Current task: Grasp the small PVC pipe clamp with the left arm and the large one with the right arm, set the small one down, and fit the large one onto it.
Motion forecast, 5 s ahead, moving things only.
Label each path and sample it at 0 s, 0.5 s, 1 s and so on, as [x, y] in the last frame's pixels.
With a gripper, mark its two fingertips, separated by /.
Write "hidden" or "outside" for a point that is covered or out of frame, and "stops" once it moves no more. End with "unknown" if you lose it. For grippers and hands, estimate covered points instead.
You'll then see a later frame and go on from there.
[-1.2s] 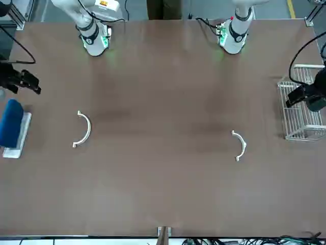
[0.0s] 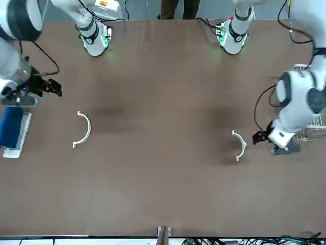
small white pipe clamp: [240, 145] [240, 145] [240, 145] [236, 144] [209, 138] [173, 129] [157, 125] [155, 126] stops
large white pipe clamp: [83, 129] [83, 129] [83, 129] [83, 129] [83, 129] [82, 129] [81, 130] [83, 128] [88, 124] [131, 121] [157, 126]
left gripper: [61, 96]/[41, 96] [74, 109]/[58, 109] [86, 123]/[76, 122] [92, 130]/[85, 129] [91, 130]/[86, 129] [90, 130]/[85, 129] [89, 131]/[85, 130] [93, 128]/[88, 127] [99, 122]/[93, 121] [142, 119]/[137, 119] [167, 124]/[162, 124]
right gripper: [254, 143]/[267, 141] [249, 144]/[259, 143] [244, 144]/[251, 144] [238, 143]/[244, 144] [210, 137]/[216, 139] [175, 128]/[181, 129] [160, 125]/[165, 126] [158, 127]/[166, 128] [159, 131]/[171, 131] [199, 140]/[213, 141] [250, 136]/[268, 132]

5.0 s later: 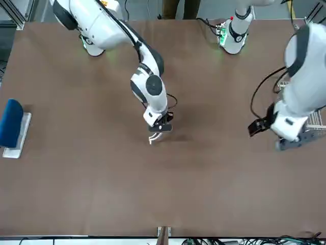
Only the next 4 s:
left gripper: [167, 124]/[162, 124] [168, 125]/[163, 125] [168, 127]/[163, 127] [168, 128]/[163, 128] [168, 130]/[161, 130] [151, 135]/[137, 133] [100, 126]/[83, 122] [51, 112]/[30, 106] [29, 93]/[8, 89]
right gripper: [250, 136]/[268, 132] [258, 119]/[278, 115] [265, 103]/[287, 98] [269, 93]/[292, 87] [268, 93]/[292, 87] [270, 89]/[293, 85] [268, 90]/[292, 88] [266, 92]/[290, 92] [267, 92]/[290, 93]

